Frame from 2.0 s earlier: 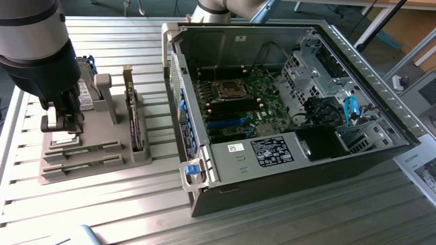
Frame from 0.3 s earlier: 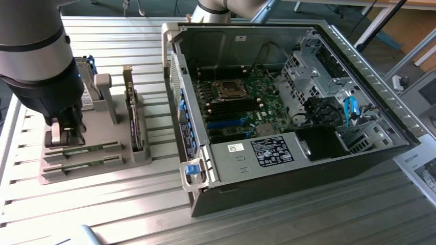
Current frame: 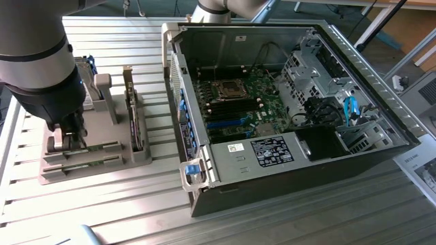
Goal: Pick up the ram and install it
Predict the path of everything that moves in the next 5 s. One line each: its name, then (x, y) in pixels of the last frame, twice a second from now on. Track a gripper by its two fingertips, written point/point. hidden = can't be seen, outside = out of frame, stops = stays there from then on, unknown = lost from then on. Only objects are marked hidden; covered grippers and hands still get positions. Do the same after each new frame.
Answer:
robot gripper: (81, 147)/(80, 136) (83, 152)/(82, 141) (85, 156)/(83, 145) (87, 159)/(85, 149) (87, 160)/(86, 150) (87, 160)/(86, 151) (87, 160)/(87, 152) (88, 160)/(87, 153) (88, 161)/(87, 155) stops

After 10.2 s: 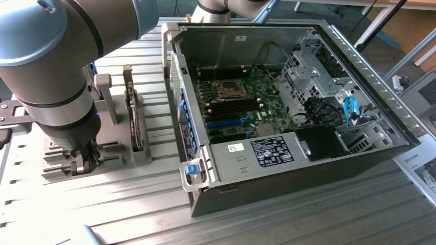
robot gripper: (95, 165)/(94, 161) (95, 165)/(94, 161) (95, 165)/(94, 161) (95, 164)/(94, 161) (95, 164)/(94, 161) (95, 163)/(94, 161) (94, 162)/(93, 160) (93, 161)/(92, 159) (92, 160)/(91, 158) (91, 158)/(90, 156) (90, 157)/(89, 154)

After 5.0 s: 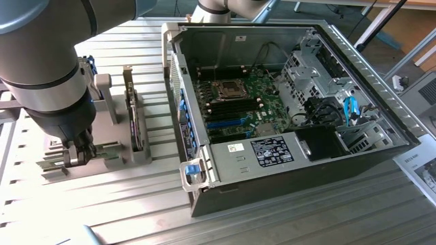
green RAM stick: (77, 159) (76, 157) (75, 155) (74, 153) (72, 151) (71, 149) (69, 146) (67, 143) (66, 140) (63, 136) (61, 132)
robot gripper: (90, 157)/(89, 154) (89, 155)/(88, 153) (88, 153)/(88, 151) (87, 151)/(87, 149) (86, 149)/(86, 146) (85, 146)/(85, 144) (84, 144)/(84, 142) (83, 140)/(82, 138) (81, 137)/(81, 135) (80, 133)/(79, 131) (78, 129)/(77, 127)

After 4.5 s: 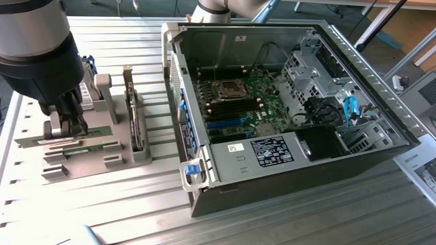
green RAM stick: (63, 136) (61, 132) (58, 128) (56, 125) (53, 120) (51, 117) (49, 113) (51, 111) (54, 110) (58, 109) (61, 108)
robot gripper: (80, 133)/(79, 131) (78, 129)/(77, 127) (76, 126)/(75, 124) (74, 122)/(73, 120) (71, 117)/(71, 115) (70, 114)/(69, 112) (69, 110)/(68, 108) (70, 108)/(70, 106) (74, 107)/(73, 105) (77, 106)/(77, 104) (81, 105)/(80, 103)

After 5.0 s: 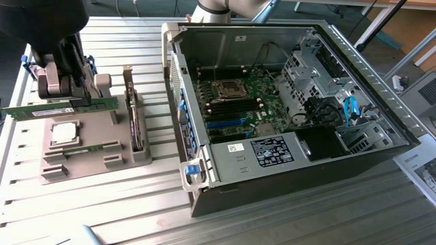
green RAM stick: (61, 108) (72, 108) (84, 107) (97, 106) (109, 106) (121, 105) (132, 105) (141, 104) (149, 103) (156, 103) (164, 103)
robot gripper: (81, 105)/(80, 103) (91, 105)/(91, 103) (103, 104)/(102, 102) (115, 103)/(114, 101) (128, 103)/(127, 101) (139, 102)/(139, 100) (150, 102)/(149, 100) (159, 101)/(158, 99) (167, 101)/(166, 99) (174, 101)/(173, 99) (181, 100)/(180, 98)

